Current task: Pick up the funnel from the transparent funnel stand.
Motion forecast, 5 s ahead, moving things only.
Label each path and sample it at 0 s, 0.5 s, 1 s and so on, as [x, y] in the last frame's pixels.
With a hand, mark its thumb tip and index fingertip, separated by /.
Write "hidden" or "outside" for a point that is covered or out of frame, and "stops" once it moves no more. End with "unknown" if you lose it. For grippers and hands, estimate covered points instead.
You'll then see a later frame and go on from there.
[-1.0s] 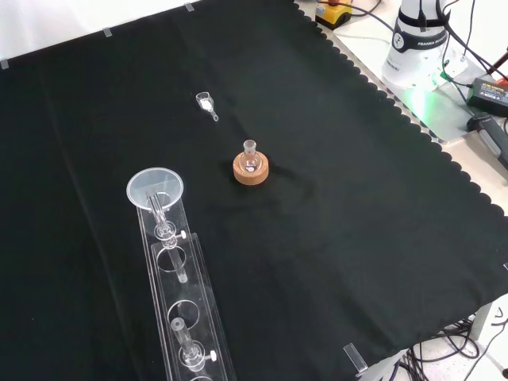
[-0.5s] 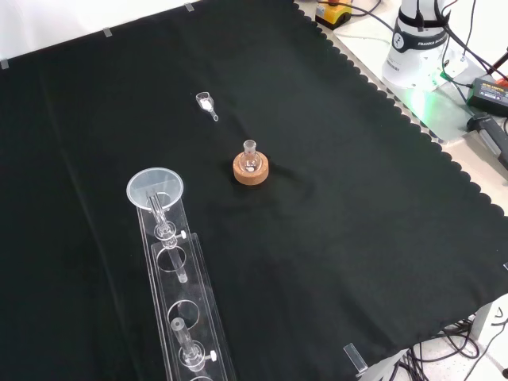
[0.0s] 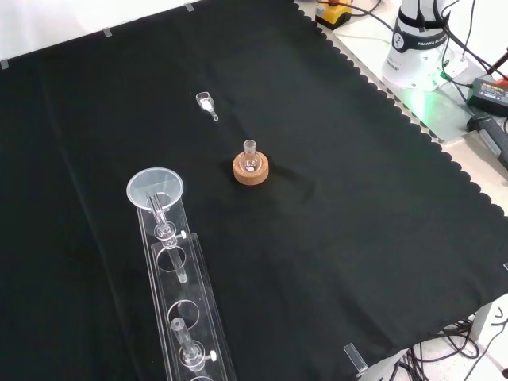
five-fingered robot hand: outside outside [221, 61]/[132, 40] [209, 112]/[120, 99] [197, 164]/[107, 157] [187, 206]/[98, 203] [185, 210]/[99, 204] [183, 214]/[100, 205] [183, 218]/[105, 205] [190, 222]/[122, 200] [191, 213]/[129, 181]

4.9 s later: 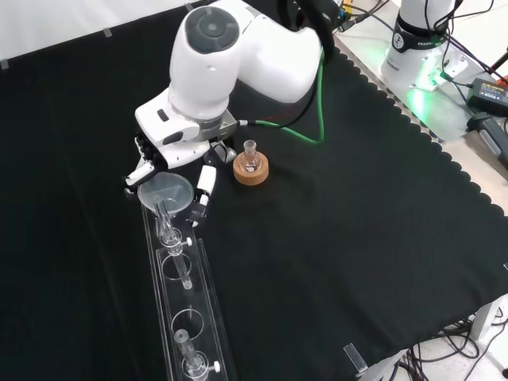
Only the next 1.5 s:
translucent plastic funnel: [165, 199] [159, 142] [152, 84] [147, 38]
five-fingered robot hand: [192, 224]/[130, 194] [185, 167]/[122, 130] [178, 111]/[114, 66] [172, 66]/[108, 15]

